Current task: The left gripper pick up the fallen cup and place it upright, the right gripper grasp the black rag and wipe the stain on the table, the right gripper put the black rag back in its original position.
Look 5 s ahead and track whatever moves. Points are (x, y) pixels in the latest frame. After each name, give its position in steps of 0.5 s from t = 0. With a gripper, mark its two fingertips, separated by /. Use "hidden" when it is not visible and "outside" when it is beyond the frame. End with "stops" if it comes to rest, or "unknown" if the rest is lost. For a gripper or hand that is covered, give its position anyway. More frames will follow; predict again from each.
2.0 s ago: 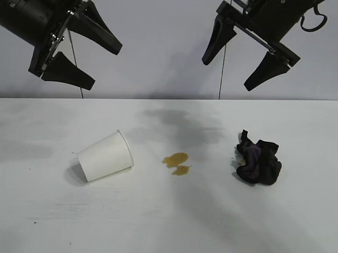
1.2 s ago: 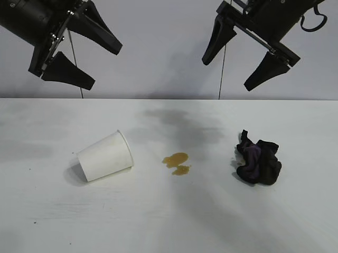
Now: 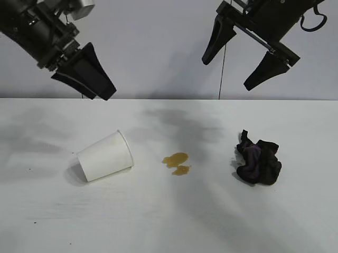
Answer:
robot's left gripper: (104, 100)/(112, 100) (102, 106)/(109, 119) (97, 130)/(107, 143) (106, 162)/(117, 176) (109, 159)/(121, 174) (108, 159)/(118, 175) (96, 161)/(106, 177) (112, 158)/(123, 175) (103, 160)/(114, 177) (102, 159)/(113, 176) (105, 161)/(113, 173)

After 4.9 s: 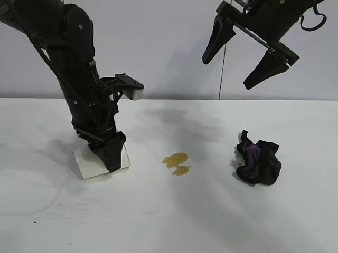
white paper cup: (102, 153) (103, 148) (112, 84) (102, 60) (99, 77) (96, 106) (100, 130) (102, 142) (105, 135) (99, 143) (99, 143)
robot's left gripper: (104, 160)/(114, 174) (107, 156)/(114, 166) (116, 87)/(127, 92) (107, 64)/(115, 60) (105, 81)/(110, 79) (101, 102)/(107, 108) (107, 129)/(111, 137) (109, 137)/(112, 148) (113, 131)/(116, 141) (111, 131)/(115, 145) (117, 116)/(121, 127)

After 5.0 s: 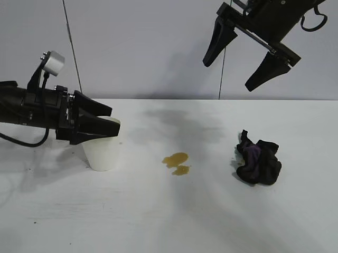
robot's left gripper: (117, 118)/(120, 130) (102, 62)/(112, 64) (95, 29)/(108, 2) (88, 47)/(104, 15) (67, 70)/(89, 45) (72, 68)/(93, 40) (72, 68)/(93, 40) (66, 74)/(88, 48) stops
robot's right gripper: (215, 71)/(241, 86) (215, 71)/(241, 86) (215, 72)/(241, 86) (215, 72)/(241, 85) (217, 77)/(243, 89) (228, 115)/(256, 119) (230, 127)/(257, 125) (250, 158)/(279, 154) (253, 160)/(281, 155) (245, 161)/(273, 157) (255, 166)/(262, 165)

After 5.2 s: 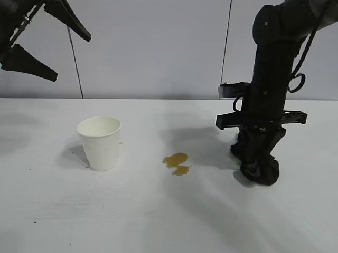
black rag: (256, 160) (203, 163) (170, 153) (152, 167) (184, 160) (174, 162) (168, 166) (223, 147) (240, 142) (231, 146) (224, 148)
robot's right gripper: (252, 166)/(257, 165) (199, 164)/(204, 164) (162, 145)/(167, 145) (143, 166)/(149, 166) (178, 163)/(183, 163) (164, 164)/(169, 163) (161, 167)/(166, 166) (218, 152)/(223, 152) (237, 144)/(241, 143) (226, 143)/(232, 143) (215, 130)/(235, 131)

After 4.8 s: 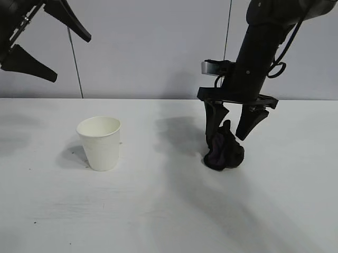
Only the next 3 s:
robot's left gripper: (66, 75)/(88, 49) (66, 74)/(88, 49) (66, 74)/(88, 49) (66, 74)/(88, 49) (76, 73)/(98, 48) (97, 91)/(119, 68) (101, 90)/(122, 65)
robot's right gripper: (215, 140)/(234, 141) (186, 90)/(208, 101) (169, 70)/(190, 88) (169, 70)/(190, 87) (181, 77)/(202, 92) (195, 71)/(216, 86) (195, 71)/(216, 86)

